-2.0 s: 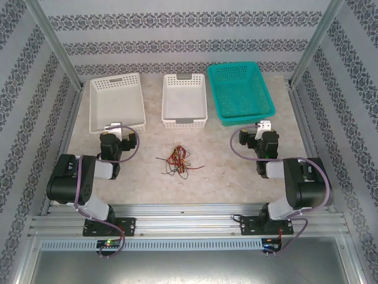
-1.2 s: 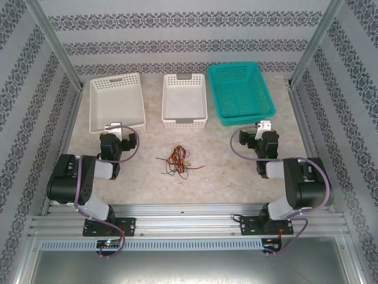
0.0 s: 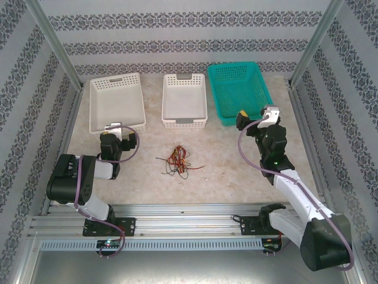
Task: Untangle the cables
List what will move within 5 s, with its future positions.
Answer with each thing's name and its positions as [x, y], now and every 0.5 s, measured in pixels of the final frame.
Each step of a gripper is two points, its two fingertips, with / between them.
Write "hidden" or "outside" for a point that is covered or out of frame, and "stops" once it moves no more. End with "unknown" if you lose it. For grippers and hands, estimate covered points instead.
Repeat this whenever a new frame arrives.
robot's left gripper: [111, 132]/[131, 132] [111, 132]/[131, 132] [111, 132]/[131, 132] [110, 132]/[130, 131] [104, 117]/[125, 115] [109, 137]/[128, 133] [113, 151]/[135, 147] [115, 152]/[136, 149] [118, 153]/[139, 151] [122, 152]/[143, 149] [140, 156]/[154, 151]
robot's right gripper: [243, 111]/[265, 112] [236, 109]/[252, 112] [227, 127]/[244, 130] [208, 153]/[227, 149] [206, 157]/[226, 154] [200, 159]/[219, 156] [186, 166]/[204, 162] [178, 166]/[190, 163] [182, 165]/[187, 164] [184, 162]/[185, 162] [184, 157]/[185, 156]

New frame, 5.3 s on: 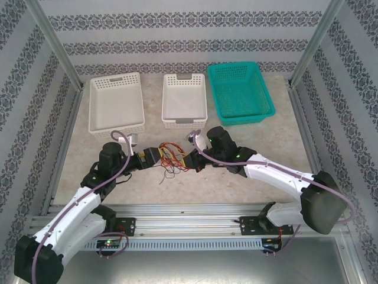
red cable: [174, 158] [173, 158] [172, 158] [172, 157] [171, 154] [166, 156] [161, 157] [162, 157] [166, 156] [170, 156] [174, 157]
yellow cable: [172, 156] [171, 156] [170, 155] [169, 154] [169, 153] [164, 155] [160, 155] [161, 155] [164, 154] [168, 153] [171, 154]
black cable: [171, 166] [168, 166] [167, 166] [166, 165] [164, 164] [161, 166] [158, 166] [159, 166] [163, 166] [166, 166] [172, 167]
robot's left gripper: [149, 155]/[162, 152] [160, 156]/[167, 155] [164, 154]/[166, 154] [163, 157]/[164, 157] [165, 157]/[166, 157] [159, 161]/[160, 161] [153, 160]/[154, 159] [154, 161]/[155, 161] [159, 162]/[160, 162] [161, 161]/[162, 161] [168, 160]/[169, 160]
robot's right gripper: [182, 160]/[182, 160] [179, 161]/[180, 160] [178, 160]/[179, 159] [184, 155]/[184, 155] [189, 147]/[190, 147] [187, 154]/[197, 149] [185, 167]/[195, 167] [171, 162]/[179, 164] [173, 153]/[180, 157] [178, 153]/[179, 154] [186, 149]/[188, 149]

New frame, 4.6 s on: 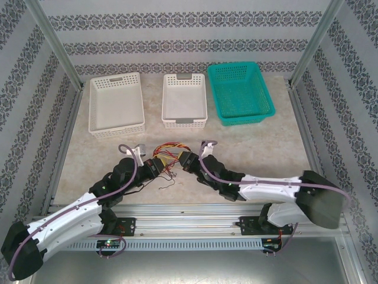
red cable: [171, 156] [175, 157] [179, 158] [180, 157] [179, 156] [181, 157] [184, 157] [183, 162] [182, 155] [183, 144] [183, 143]
yellow cable: [168, 153] [172, 154] [176, 156] [177, 155] [176, 155] [177, 156] [180, 158] [178, 162] [177, 155] [179, 145] [179, 144]
black cable: [167, 166] [173, 167] [179, 168] [180, 167] [178, 166] [177, 167] [178, 168] [176, 169] [176, 162] [178, 153] [178, 152]
robot's left gripper: [163, 161]/[164, 161] [169, 160]/[170, 160] [167, 172]/[175, 172] [166, 169]/[173, 168] [171, 166]/[173, 166] [167, 167]/[167, 167] [166, 168]/[166, 168] [160, 170]/[161, 170] [163, 165]/[163, 165] [167, 157]/[167, 157] [168, 156]/[169, 156]
robot's right gripper: [181, 153]/[182, 153] [187, 149]/[189, 149] [190, 151]/[192, 151] [187, 151]/[188, 150] [186, 153]/[188, 153] [192, 155]/[193, 155] [199, 153]/[201, 153] [215, 150]/[224, 150] [198, 169]/[206, 166] [199, 165]/[204, 164] [201, 154]/[207, 154]

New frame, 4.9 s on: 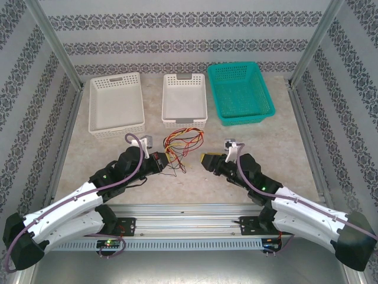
red cable: [183, 143] [185, 143] [185, 142] [191, 150] [194, 149] [190, 153] [190, 151] [192, 145] [194, 144] [197, 147] [196, 153]
yellow cable: [179, 144] [181, 143] [181, 143] [182, 153] [183, 153] [182, 154] [183, 150] [185, 145] [185, 146] [182, 150] [183, 152]
black cable: [178, 153] [180, 151] [180, 151] [178, 160] [179, 160] [179, 161] [181, 160] [184, 156] [183, 156] [180, 159] [180, 159]
robot's right gripper: [201, 155]/[207, 155] [197, 149]/[203, 149] [201, 146]/[201, 146] [226, 144]/[226, 144] [233, 142]/[233, 142] [205, 152]/[212, 151] [193, 160]/[201, 163] [186, 156]/[194, 157] [191, 151]/[192, 151] [217, 149]/[217, 149] [233, 146]/[233, 146]

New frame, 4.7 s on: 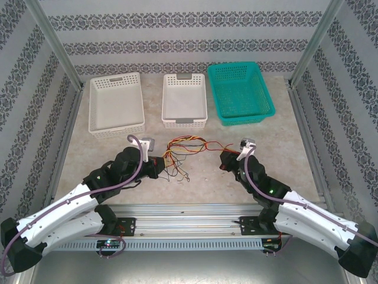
red cable: [198, 149] [194, 155] [190, 162] [191, 160] [193, 158] [193, 157] [193, 147] [190, 146] [187, 146] [184, 147] [188, 152]
yellow cable: [181, 151] [183, 153] [185, 154] [187, 151] [188, 149] [188, 150] [188, 140] [185, 142] [183, 142] [180, 142] [183, 148]
black cable: [179, 160] [181, 159] [182, 158] [185, 154] [186, 152] [187, 153] [184, 140] [179, 138] [176, 138] [174, 139] [180, 145]
robot's left gripper: [165, 160]/[165, 160] [167, 159]/[167, 159] [172, 151]/[172, 151] [169, 144]/[169, 144] [174, 147]/[174, 147] [170, 141]/[177, 149] [175, 153]/[185, 164] [185, 151]/[196, 158] [184, 148]/[192, 153] [187, 150]/[188, 151] [181, 155]/[181, 155]
robot's right gripper: [223, 149]/[223, 149] [226, 147]/[235, 149] [214, 145]/[224, 144] [213, 148]/[224, 146] [199, 154]/[208, 152] [196, 155]/[197, 155] [198, 146]/[199, 146] [193, 148]/[193, 148] [190, 147]/[190, 147] [187, 149]/[188, 148] [197, 152]/[197, 152]

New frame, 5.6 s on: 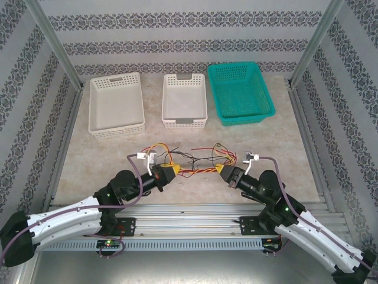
red cable: [199, 162] [192, 157] [186, 152] [183, 149] [183, 147] [183, 146] [190, 148] [198, 150] [206, 151] [214, 152] [216, 151]
yellow cable: [194, 161] [188, 155] [182, 150] [180, 145] [180, 143] [179, 142] [175, 144] [170, 147] [166, 149] [162, 151] [161, 151]
black cable: [193, 156] [189, 150] [185, 144] [181, 138] [180, 136] [178, 136] [180, 138] [180, 142] [179, 147] [179, 151] [181, 153]
robot's left gripper: [177, 164]/[177, 164] [166, 156]/[167, 156] [165, 153]/[166, 153] [169, 153]/[169, 153] [171, 150]/[171, 150] [169, 150]/[170, 150] [158, 150]/[158, 150] [148, 150]/[148, 150] [140, 151]/[140, 151] [125, 150]/[125, 150] [118, 147]/[118, 147]
robot's right gripper: [219, 164]/[219, 165] [245, 156]/[247, 158] [228, 151]/[237, 154] [184, 174]/[191, 171] [180, 170]/[188, 166] [179, 164]/[184, 162] [193, 157]/[193, 157] [229, 151]/[229, 151] [241, 152]/[241, 152] [255, 153]/[255, 153] [265, 154]/[265, 154]

